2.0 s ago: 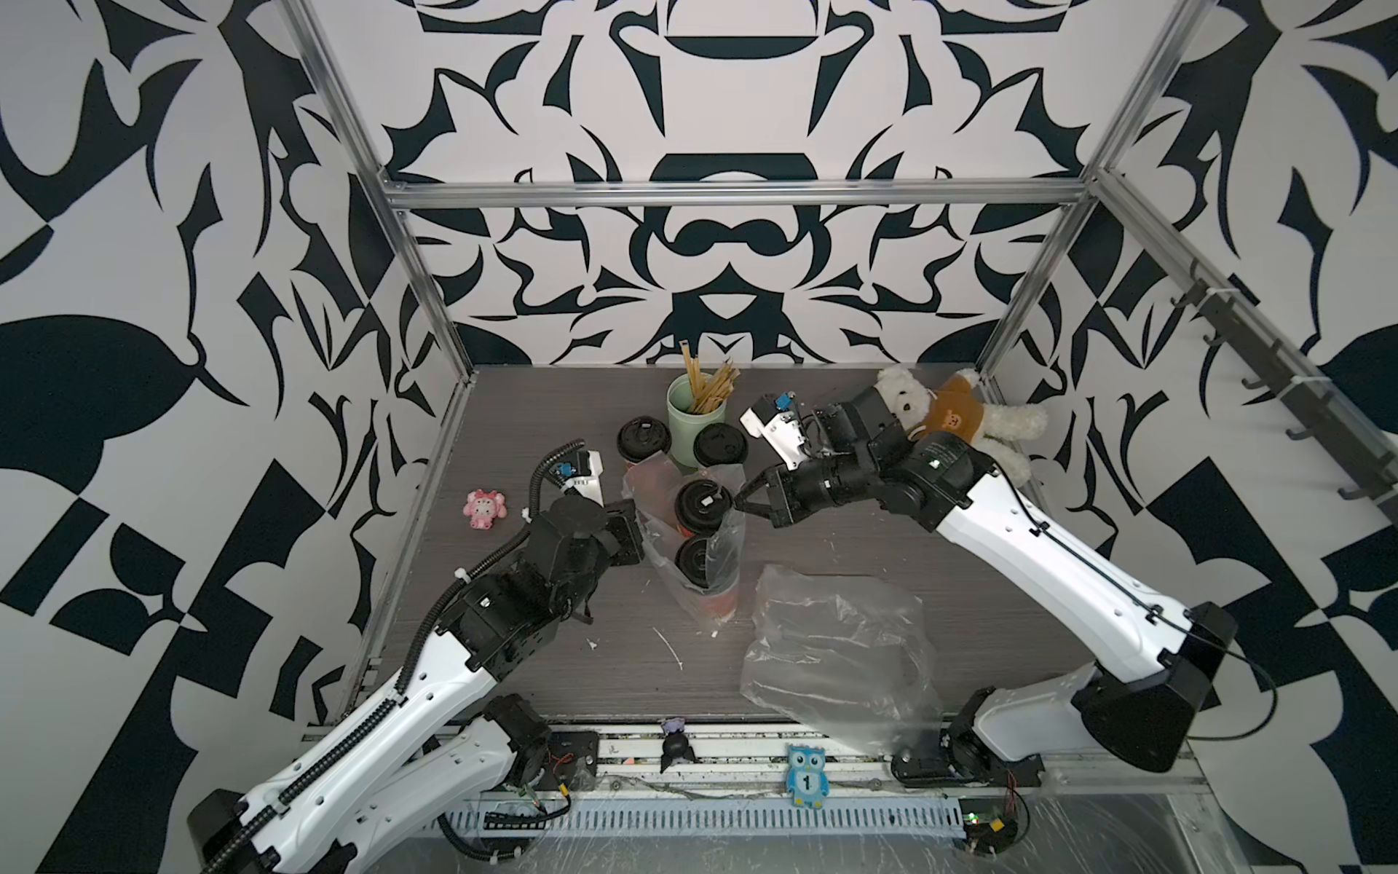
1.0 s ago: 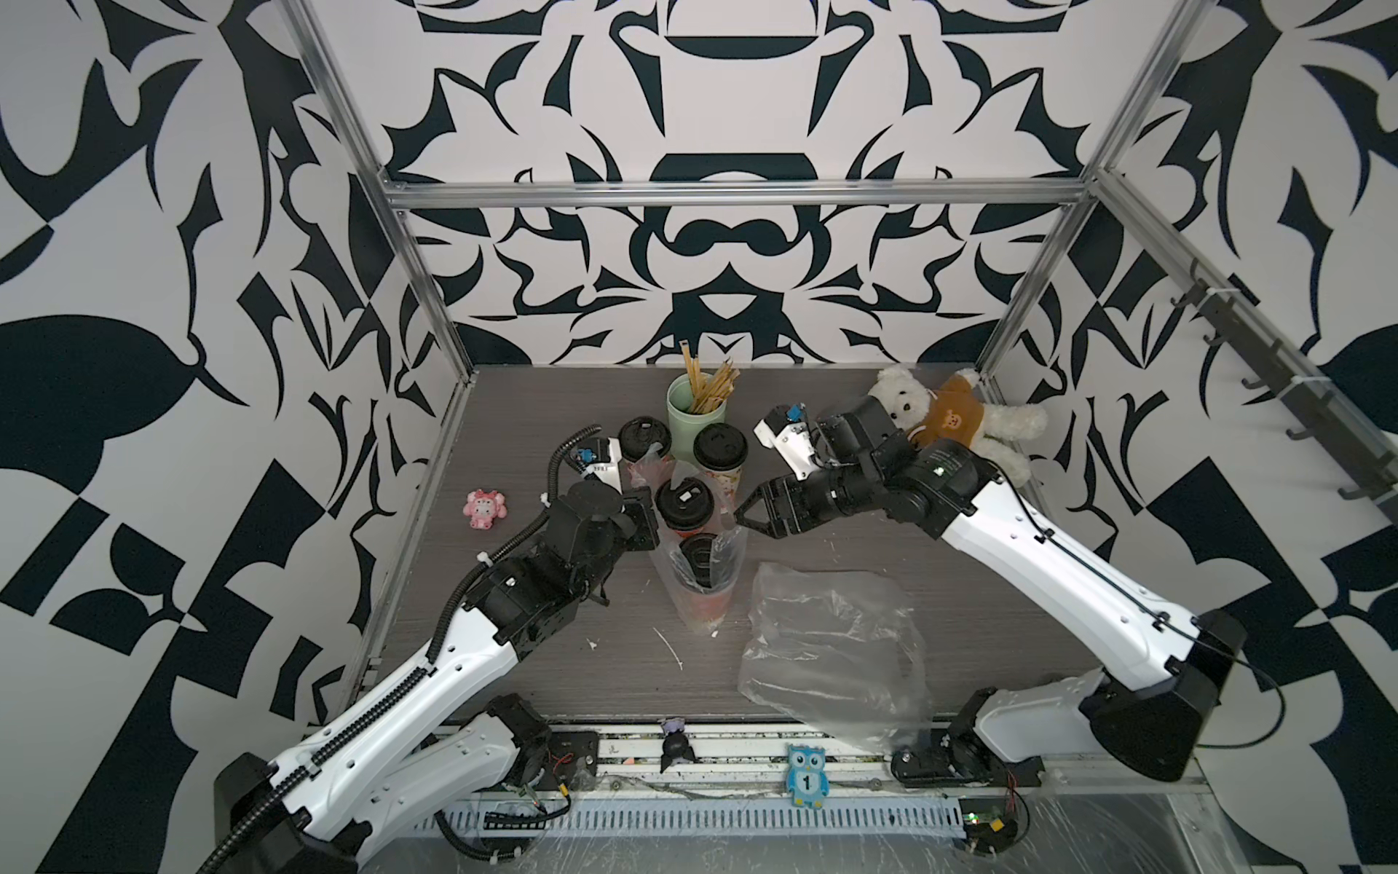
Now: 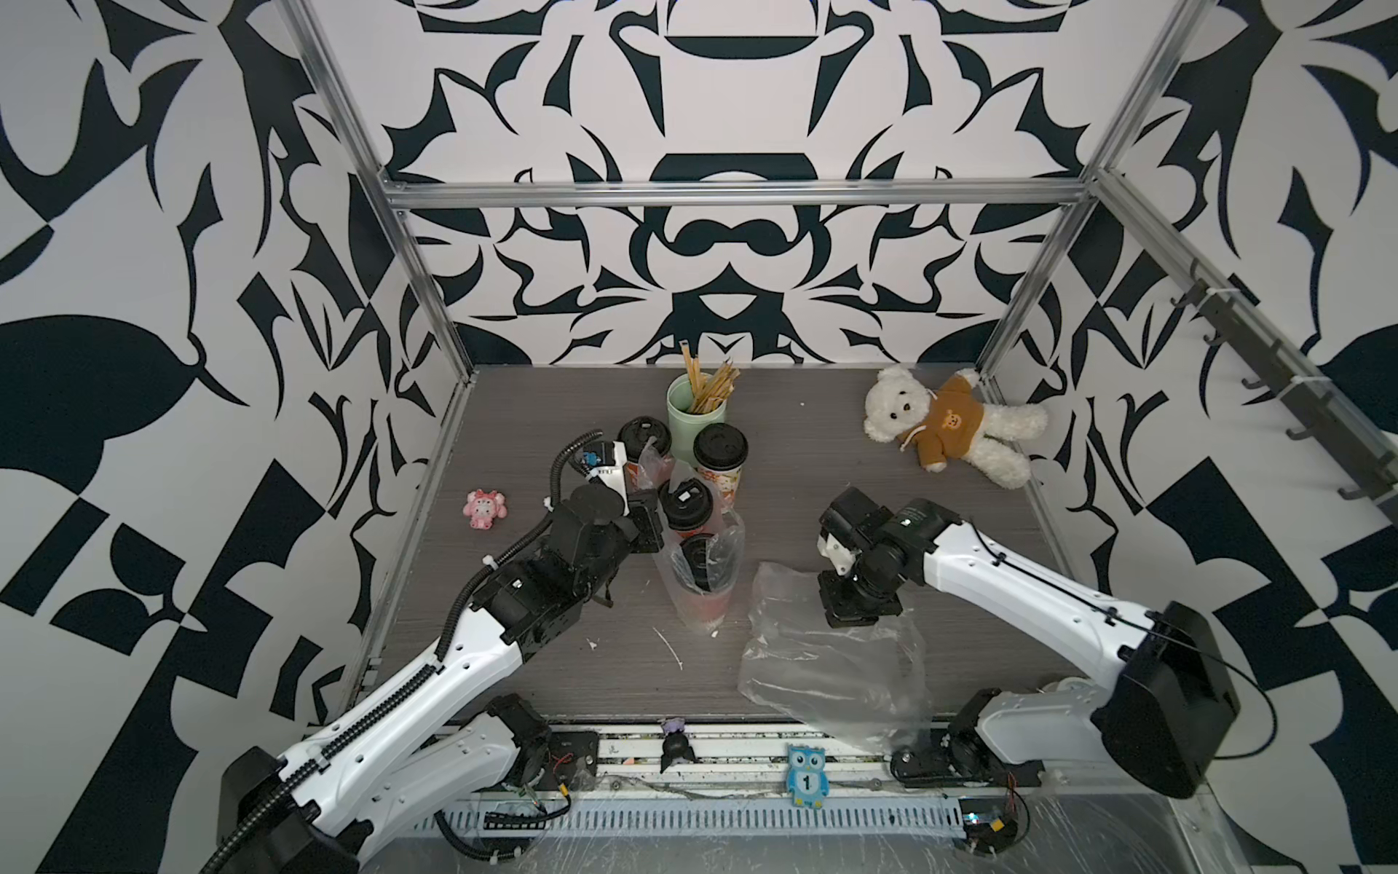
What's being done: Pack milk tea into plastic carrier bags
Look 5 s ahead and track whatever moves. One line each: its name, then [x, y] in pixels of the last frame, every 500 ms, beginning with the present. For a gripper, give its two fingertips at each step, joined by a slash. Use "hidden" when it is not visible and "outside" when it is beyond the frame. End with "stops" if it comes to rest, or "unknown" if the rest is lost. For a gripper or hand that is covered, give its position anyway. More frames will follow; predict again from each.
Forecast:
flat clear plastic bag: [834, 649] [827, 619] [819, 588] [819, 581] [819, 582] [818, 586] [817, 594] [816, 602] [815, 606] [816, 615] [817, 625]
robot's right gripper: [832, 624]/[833, 624] [823, 607]/[824, 607] [811, 532]/[812, 532] [797, 441]/[799, 441] [721, 378]/[736, 376] [697, 382]/[728, 377] [686, 388]/[711, 385] [694, 379]/[697, 379] [697, 371]/[698, 370] [709, 344]/[710, 343] [752, 414]/[753, 413]

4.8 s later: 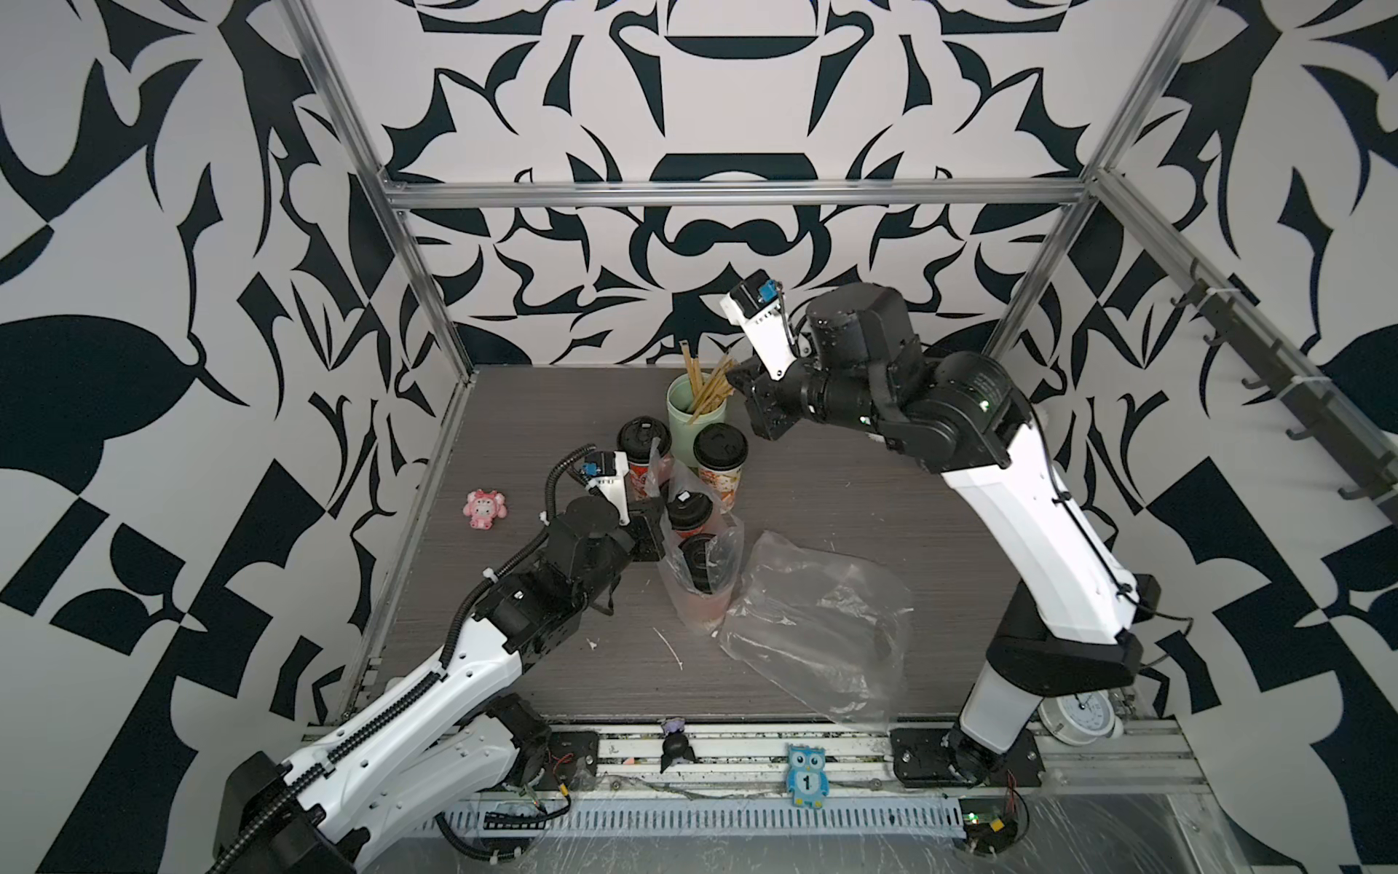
brown paper-wrapped straw: [710, 393] [712, 452] [714, 512] [715, 544] [718, 554] [712, 558] [701, 567] [701, 583] stops
robot's right gripper: [731, 376]/[732, 375] [746, 453]/[746, 452] [736, 485]/[737, 484] [740, 508]/[741, 507] [743, 521]/[744, 520] [730, 515]/[731, 514] [701, 538]/[702, 537] [699, 571]/[700, 570] [691, 594]/[709, 564] [718, 410]/[741, 396] [696, 366]/[716, 360]

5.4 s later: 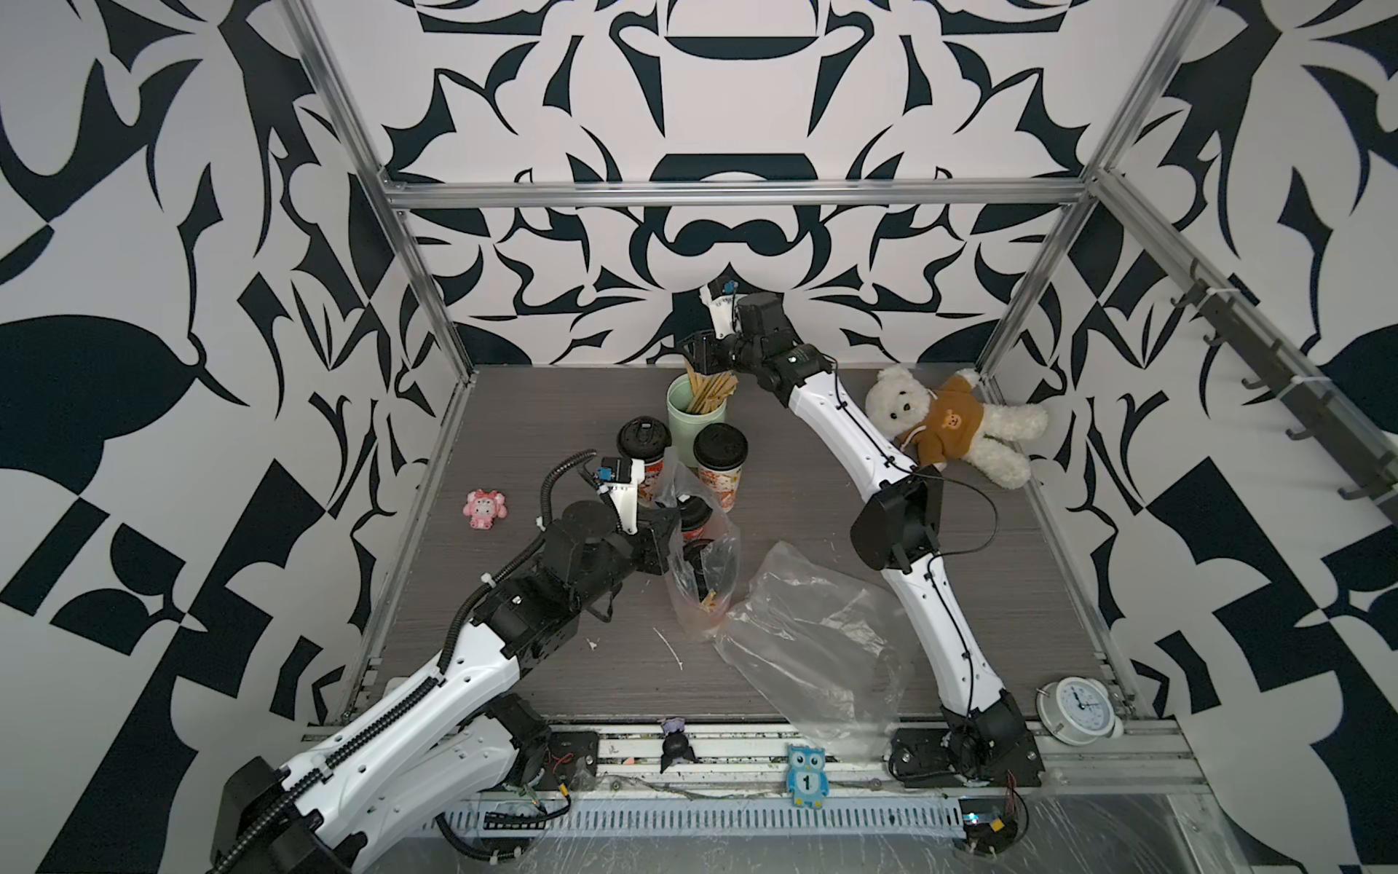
brown paper-wrapped straw: [692, 382] [694, 382] [694, 378] [691, 355] [691, 355] [703, 387] [697, 412] [670, 442] [656, 462] [649, 475] [644, 485]
robot's right gripper: [677, 344]/[696, 340] [672, 344]/[691, 340] [680, 343]/[681, 343] [675, 316]/[676, 315] [675, 280]/[676, 279] [691, 323]/[691, 322] [694, 351]/[694, 351] [661, 390]/[661, 389] [651, 396]/[652, 395] [640, 406]/[640, 405] [633, 424]/[633, 423]

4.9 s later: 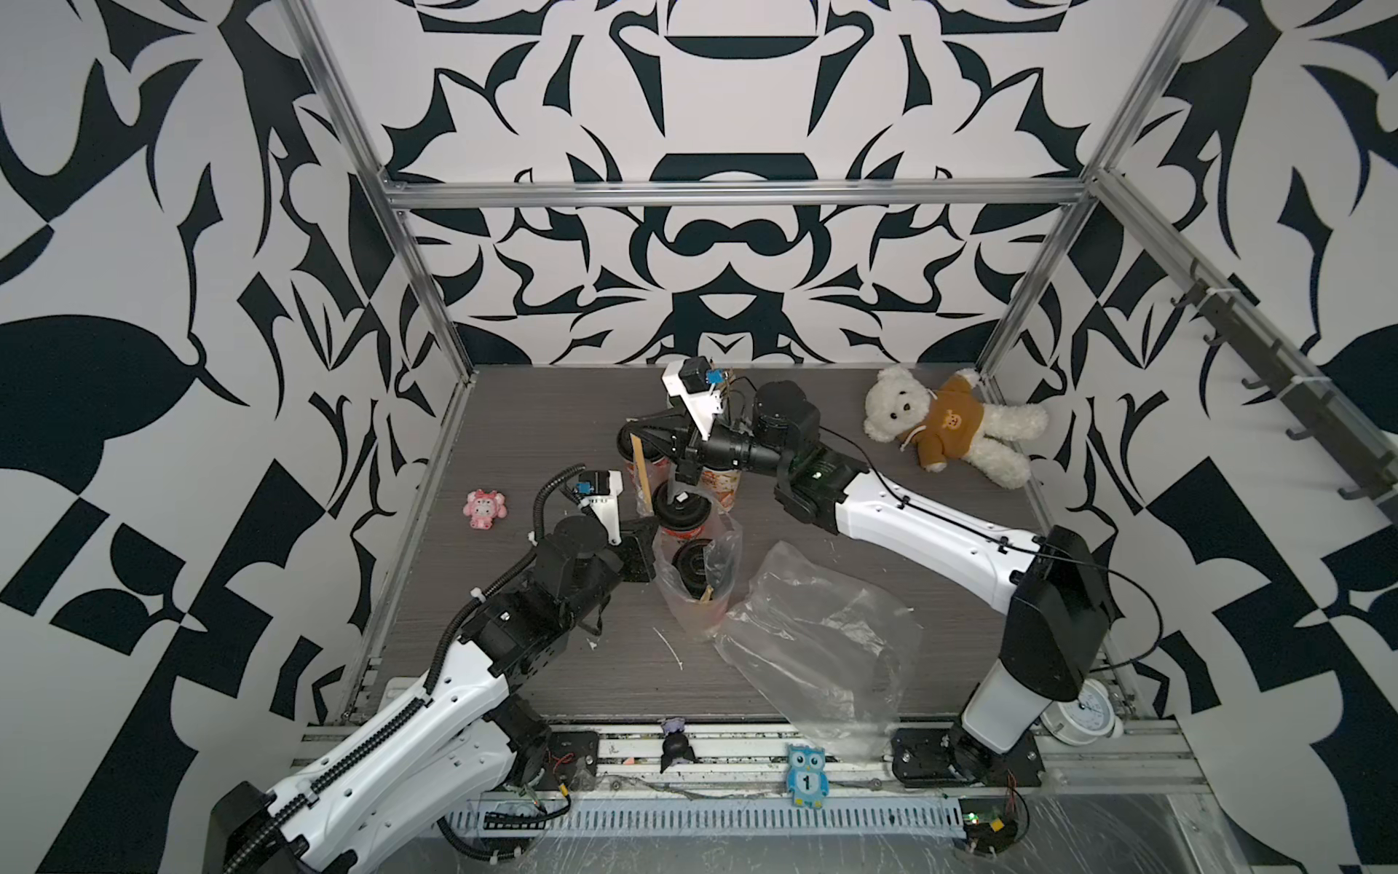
brown paper-wrapped straw: [644, 485] [651, 483] [655, 497] [659, 509] [666, 526] [670, 538] [673, 548] [675, 559] stops
robot's right gripper: [632, 423]/[632, 422] [639, 418]/[640, 417] [640, 428]/[640, 427] [639, 442]/[640, 442] [646, 466]/[646, 465] [648, 477]/[649, 476] [649, 486]/[660, 468] [670, 443]/[688, 419] [691, 517]/[714, 491] [705, 518]/[706, 517] [704, 502]/[705, 501]

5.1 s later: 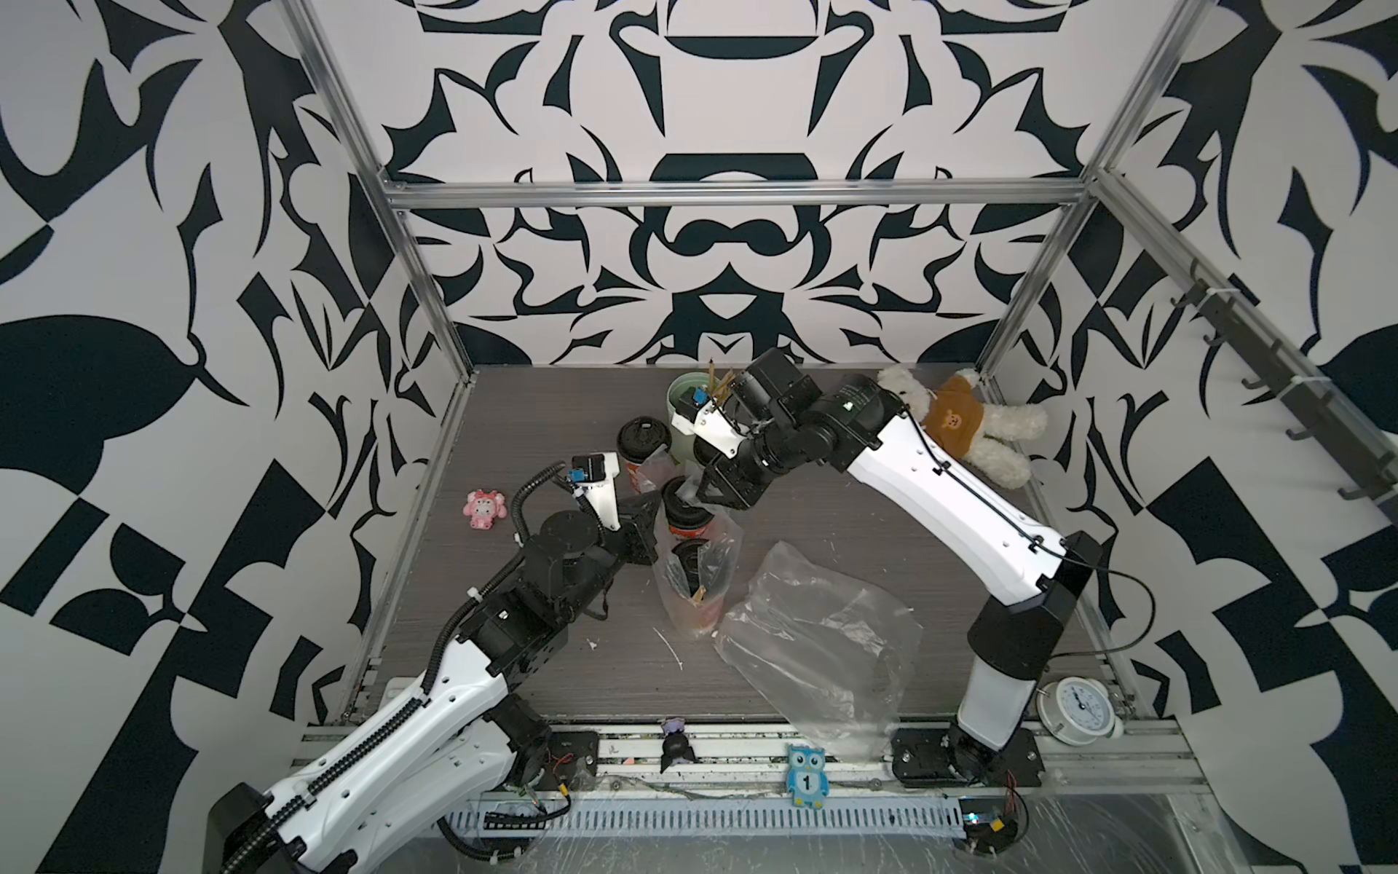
clear plastic carrier bag: [692, 544] [690, 546] [695, 537] [696, 512] [713, 482] [776, 437] [832, 412] [821, 400] stops
milk tea cup with black lid: [695, 583] [695, 583] [694, 578] [692, 559] [706, 531] [765, 482] [836, 447] [825, 430] [813, 430] [820, 431] [808, 433]
red milk tea cup with black lid: [688, 524] [688, 524] [689, 519] [694, 500] [713, 474] [775, 433] [831, 404] [810, 396] stops
brown paper-wrapped straw: [699, 590] [699, 590] [699, 585] [698, 568] [713, 542] [775, 491] [840, 453] [832, 435] [826, 435] stops
brown paper-wrapped straw: [677, 562] [677, 562] [677, 556] [679, 535] [696, 507] [761, 460] [820, 430] [808, 417] [800, 415] [810, 411] [797, 415]
robot's left gripper: [658, 494]/[658, 494] [658, 497]/[658, 497] [657, 497]/[657, 497] [667, 466]/[667, 466] [691, 418]/[692, 418] [760, 358]/[760, 358] [817, 346]/[817, 346] [821, 343]/[821, 344] [808, 334]/[808, 334] stops
robot's right gripper: [699, 498]/[711, 484] [685, 538]/[707, 502] [710, 510]/[711, 509] [701, 489]/[702, 488] [734, 431]/[735, 430] [815, 369]/[816, 368] [860, 332]/[861, 332] [854, 334]/[854, 334] [836, 333]/[836, 333] [834, 334]/[835, 334] [831, 348]/[832, 349]

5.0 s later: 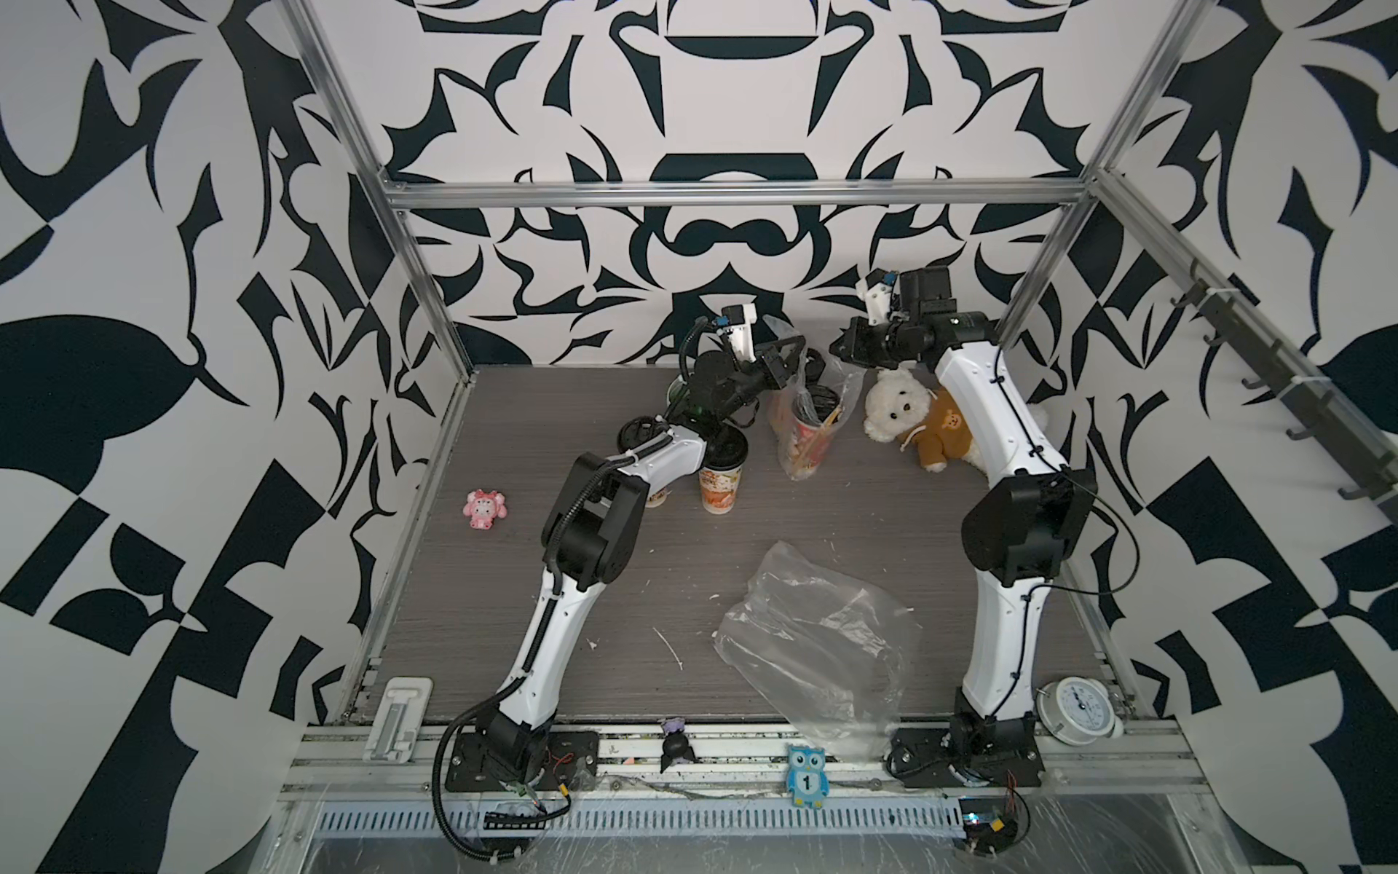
robot's left gripper: [801, 336]/[801, 336] [796, 335]/[805, 334] [782, 344]/[804, 342] [778, 353]/[804, 350] [776, 351]/[807, 349] [770, 364]/[807, 363] [772, 355]/[815, 362] [785, 397]/[823, 422] [863, 577]/[890, 615] [892, 672]/[920, 711] [887, 675]/[913, 706]
robot's right gripper: [831, 348]/[832, 348] [828, 347]/[838, 350] [821, 343]/[844, 351] [825, 334]/[850, 342] [824, 339]/[851, 347] [831, 340]/[860, 348] [845, 348]/[878, 356] [881, 379]/[919, 387] [932, 405]/[974, 419] [977, 423]/[1020, 441] [988, 423]/[1032, 442]

